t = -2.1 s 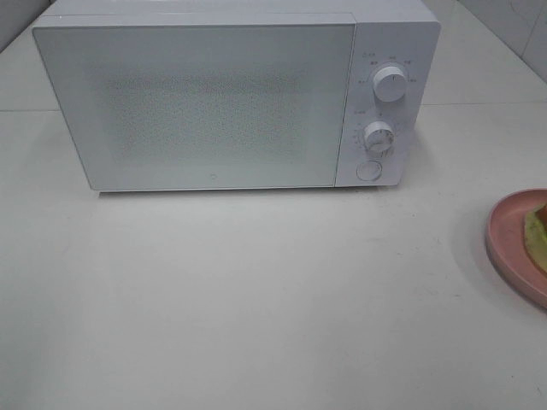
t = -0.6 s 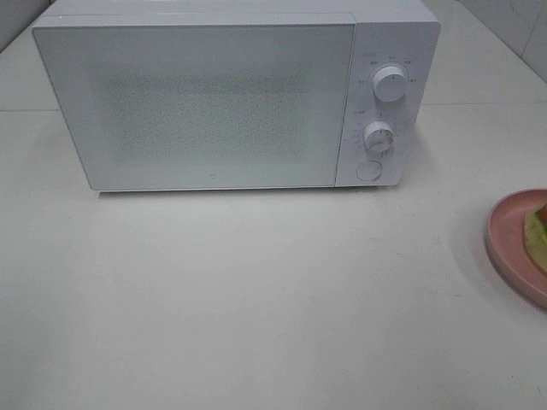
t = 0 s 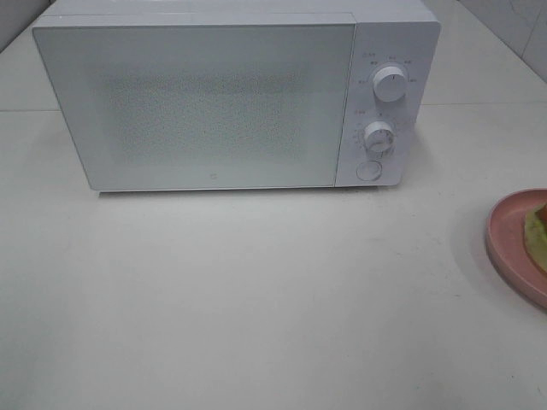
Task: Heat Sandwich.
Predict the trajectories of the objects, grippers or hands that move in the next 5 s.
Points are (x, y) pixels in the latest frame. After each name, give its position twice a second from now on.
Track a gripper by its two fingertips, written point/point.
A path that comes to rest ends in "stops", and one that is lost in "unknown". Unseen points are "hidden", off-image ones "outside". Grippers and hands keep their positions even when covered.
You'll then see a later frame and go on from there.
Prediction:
black robot gripper: outside outside outside (485, 88)/(491, 85) (445, 109)/(453, 107) (414, 137)/(423, 136) (379, 182)/(387, 181) (383, 179)/(391, 179) (397, 161)/(409, 154) (408, 186)/(411, 180) (406, 213)/(407, 207)

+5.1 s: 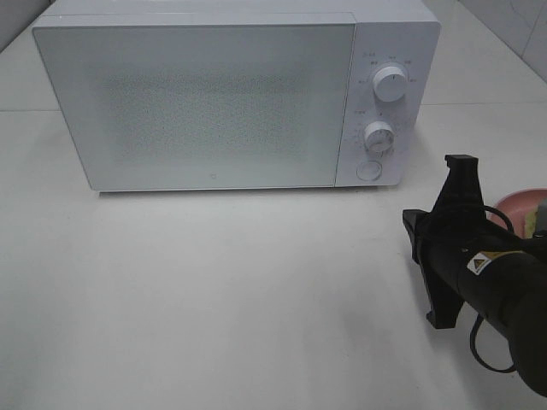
white microwave door: (203, 107) (203, 107) (203, 107) (203, 107) (203, 107) (203, 107) (191, 143) (153, 171) (130, 188) stops
black robot gripper: (405, 219)/(406, 212) (384, 201)/(385, 194) (368, 185)/(368, 178) (369, 180)/(369, 173) (371, 175)/(371, 168) (368, 174)/(368, 167) (362, 173)/(362, 167) (362, 173)/(362, 167) (363, 173)/(363, 167) (366, 173)/(366, 167) (374, 183)/(373, 176)

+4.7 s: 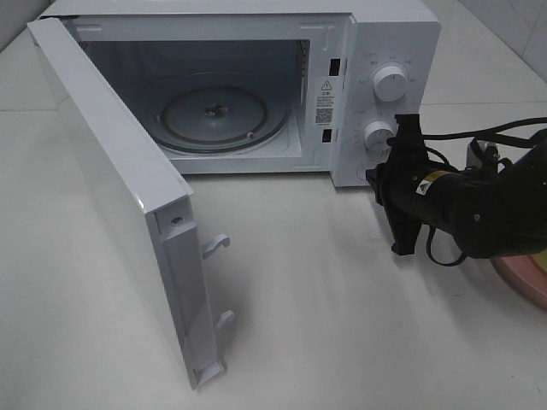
black robot gripper: (368, 178)/(368, 171) (379, 187)/(377, 179) (392, 196)/(387, 185) (422, 253)/(427, 248) (480, 249)/(503, 243) (496, 236)/(530, 229) (497, 237)/(545, 229) (479, 257)/(545, 245) (467, 272)/(541, 256) (464, 280)/(527, 266) (481, 276)/(514, 266)

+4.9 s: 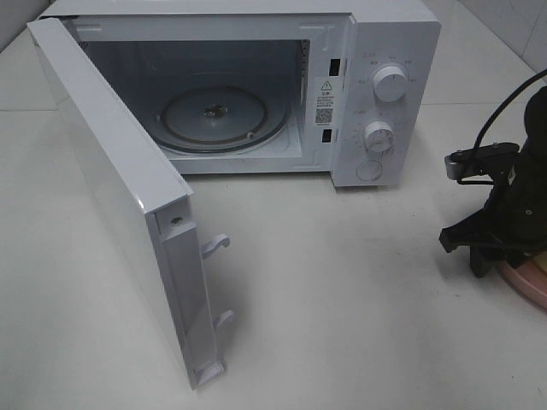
pink plate with sandwich: (530, 248) (532, 248) (536, 248) (542, 248) hidden hidden hidden (540, 252) (519, 239) (490, 224) (443, 208)
black robot gripper: (480, 276)/(515, 266) (488, 274)/(510, 265) (500, 273)/(510, 265) (519, 275)/(528, 268) (526, 277)/(535, 269) (533, 278)/(542, 271) (535, 284)/(542, 276) (534, 292)/(538, 283) (509, 291)/(512, 279) (489, 281)/(489, 267) (463, 262)/(462, 247)

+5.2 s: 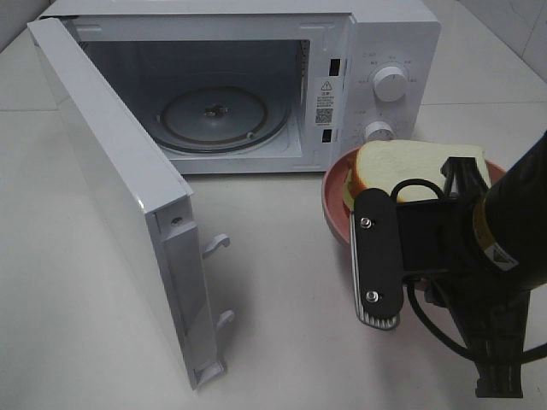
pink plate with sandwich: (422, 202) (391, 193) (363, 188) (338, 188) (320, 193) (301, 193) (274, 174) (249, 158) (234, 147) (221, 133) (214, 119)
black robot gripper: (451, 252)/(450, 237) (434, 240)/(431, 226) (418, 231)/(414, 217) (402, 227)/(398, 214) (387, 226)/(384, 213) (370, 220)/(366, 207) (338, 197)/(335, 186) (309, 177)/(305, 166) (289, 163)/(286, 153) (272, 147)/(269, 137) (257, 134)/(254, 125)

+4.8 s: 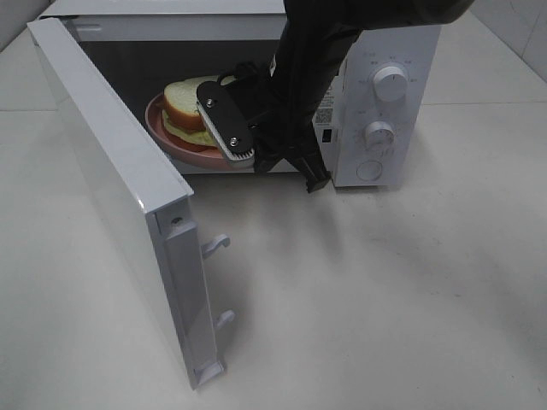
pink plate with sandwich: (215, 124) (212, 113) (215, 111) (218, 111) (221, 111) stops
black robot gripper: (260, 137)/(257, 127) (252, 130)/(250, 120) (249, 131)/(247, 121) (247, 132)/(246, 121) (247, 134)/(246, 121) (246, 136)/(245, 121) (251, 134)/(250, 101) (267, 145)/(266, 101) (290, 170)/(290, 106) (317, 193)/(320, 120) (358, 227)/(364, 147)

